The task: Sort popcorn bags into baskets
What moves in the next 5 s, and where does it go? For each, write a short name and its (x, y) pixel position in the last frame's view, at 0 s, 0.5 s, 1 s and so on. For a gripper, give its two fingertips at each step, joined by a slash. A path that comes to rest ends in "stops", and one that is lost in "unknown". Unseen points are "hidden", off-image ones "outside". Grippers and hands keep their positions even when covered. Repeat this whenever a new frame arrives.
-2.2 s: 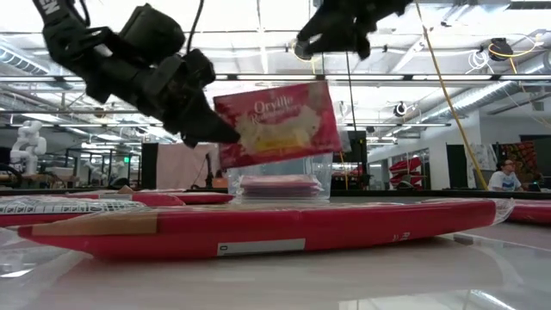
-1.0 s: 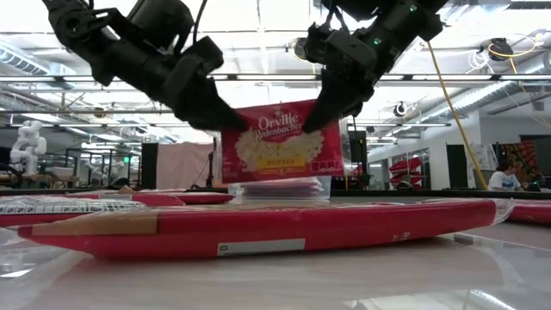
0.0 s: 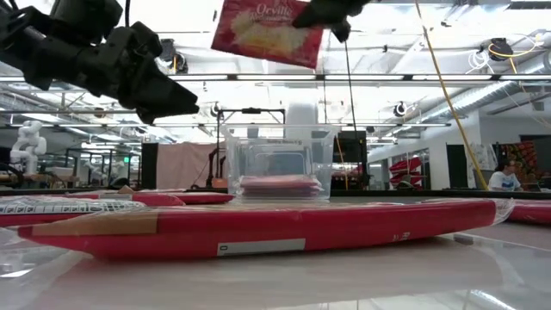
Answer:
red popcorn bag: (269, 30) (271, 74) (273, 117) (276, 142) (279, 167) (281, 177) stops
red popcorn bag: (182, 197) (182, 197) (182, 197) (182, 197) (182, 197) (182, 197) (182, 197) (182, 197) (182, 197) (192, 191) (215, 176)
robot's left gripper: (199, 110)/(197, 100) (196, 84)/(190, 71) (196, 84)/(191, 71) (196, 84)/(190, 72) (194, 82)/(187, 69) (193, 87)/(187, 74) (187, 140)/(187, 136) (173, 162)/(159, 168) (142, 168)/(126, 179) (148, 190)/(126, 206) (181, 181)/(180, 182)
robot's right gripper: (295, 28)/(295, 29) (283, 43)/(283, 44) (289, 111)/(289, 112) (291, 129)/(291, 130) (293, 124)/(295, 127) (296, 67)/(299, 75) (321, 79)/(322, 90) (329, 135)/(330, 142) (322, 129)/(323, 136) (322, 129)/(323, 136) (319, 121)/(324, 131)

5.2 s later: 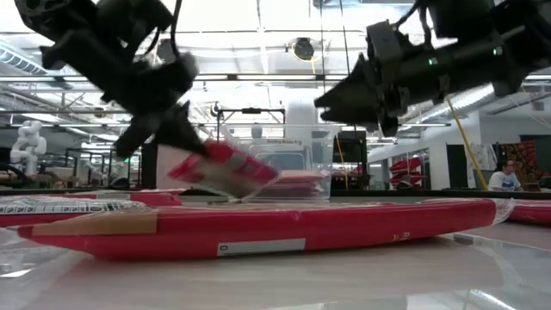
red popcorn bag: (224, 171) (260, 142) (267, 139) (277, 145) (269, 138) (266, 134) (263, 131) (270, 141) (279, 147) (279, 145) (281, 136)
robot's left gripper: (208, 153)/(208, 153) (239, 112)/(239, 112) (256, 104)/(256, 103) (272, 103)/(272, 103) (279, 106)/(280, 105) (281, 104)/(284, 94) (257, 118)/(260, 97) (214, 114)/(215, 110) (236, 131)/(230, 128) (237, 145)/(237, 145) (231, 133)/(231, 133)
robot's right gripper: (315, 107)/(321, 118) (286, 107)/(299, 123) (269, 96)/(292, 113) (263, 118)/(292, 124) (264, 129)/(286, 132) (272, 132)/(278, 133) (281, 135)/(281, 135) (307, 144)/(307, 144) (319, 148)/(319, 148) (318, 149)/(318, 149) (336, 139)/(340, 140)

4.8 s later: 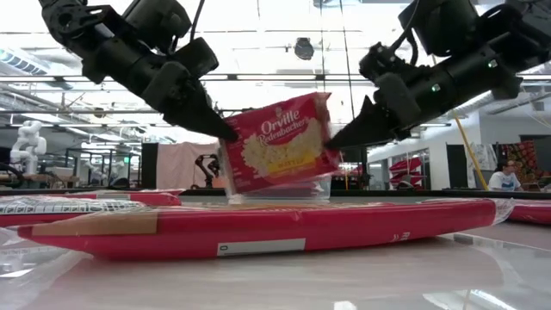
red popcorn bag: (279, 143) (283, 126) (284, 109) (276, 59) (281, 110) (283, 134) (281, 169) stops
robot's left gripper: (236, 138)/(235, 138) (231, 128)/(231, 127) (241, 104)/(241, 103) (246, 45)/(247, 44) (255, 105)/(256, 104) (258, 128)/(258, 127) (255, 132)/(256, 130) (248, 106)/(249, 104) (232, 89)/(231, 86) (224, 94)/(222, 91) (221, 98)/(219, 94)
robot's right gripper: (328, 149)/(330, 150) (318, 77)/(320, 86) (332, 98)/(336, 99) (354, 95)/(356, 97) (354, 103)/(356, 105) (355, 104)/(356, 105) (355, 104)/(356, 105) (358, 110)/(359, 112) (396, 132)/(393, 138) (422, 139)/(407, 153) (430, 181)/(409, 199)

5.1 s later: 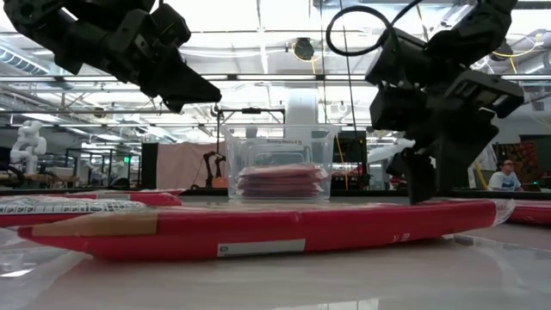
red popcorn bag: (504, 211) (500, 209) (485, 201) (470, 210) (452, 207) (435, 204) (427, 203) (423, 202) (417, 200) (415, 199) (412, 204)
robot's left gripper: (220, 98)/(218, 95) (220, 99)/(218, 96) (225, 93)/(224, 90) (230, 85)/(229, 81) (242, 115)/(242, 112) (243, 122)/(243, 120) (244, 125)/(244, 122) (244, 124)/(245, 122) (241, 131)/(242, 129) (238, 137)/(239, 135) (273, 105)/(274, 98)
robot's right gripper: (439, 192)/(417, 209) (457, 214)/(446, 220) (391, 171)/(391, 171) (375, 131)/(375, 131) (430, 154)/(417, 166) (387, 208)/(386, 208) (397, 155)/(397, 157) (392, 164)/(383, 172) (410, 204)/(397, 207) (418, 190)/(418, 191) (405, 171)/(405, 171)

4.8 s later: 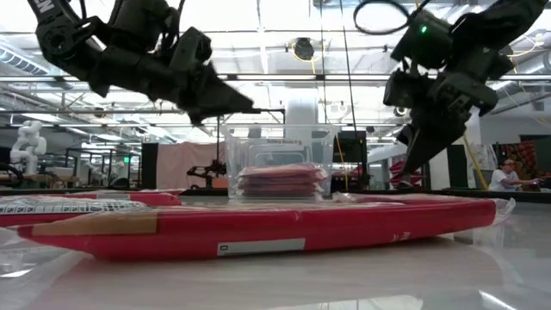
red popcorn bag: (412, 204) (412, 204) (405, 197) (398, 191) (371, 181) (330, 163) (316, 132) (311, 120) (290, 96) (263, 59) (272, 99)
robot's left gripper: (252, 109)/(253, 105) (301, 136)/(305, 126) (337, 201)/(340, 201) (332, 207)/(333, 207) (301, 121)/(301, 121) (269, 117)/(272, 111) (274, 122)/(278, 114) (284, 96)/(285, 95) (264, 65)/(264, 64) (238, 32)/(238, 32) (253, 83)/(254, 83)
robot's right gripper: (405, 171)/(405, 171) (415, 180)/(414, 182) (439, 200)/(449, 210) (421, 181)/(424, 195) (383, 160)/(383, 160) (353, 136)/(353, 136) (351, 107)/(351, 107) (348, 97)/(348, 97) (349, 98)/(353, 100) (360, 112)/(366, 119) (359, 105)/(364, 112)

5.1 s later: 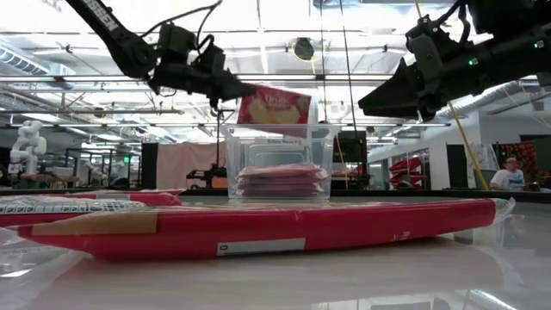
red popcorn bag: (274, 110) (273, 132) (275, 136) (278, 148) (280, 163) stops
red popcorn bag: (261, 229) (261, 229) (261, 229) (261, 229) (261, 229) (261, 229) (239, 231) (234, 186) (232, 133) (229, 84) (227, 79)
robot's left gripper: (256, 92)/(256, 91) (259, 111)/(260, 110) (262, 113)/(263, 112) (256, 114)/(261, 110) (239, 101)/(241, 97) (227, 118)/(228, 112) (216, 96)/(216, 89) (221, 101)/(222, 94) (232, 102)/(232, 93) (236, 71)/(229, 53) (240, 83)/(235, 65)
robot's right gripper: (359, 105)/(364, 112) (359, 105)/(364, 112) (359, 106)/(364, 113) (359, 106)/(364, 113) (358, 119)/(363, 130) (364, 113)/(352, 144) (494, 193)/(421, 206) (360, 213)/(358, 211) (324, 113)/(324, 113) (317, 45)/(317, 45) (302, 55)/(302, 55)

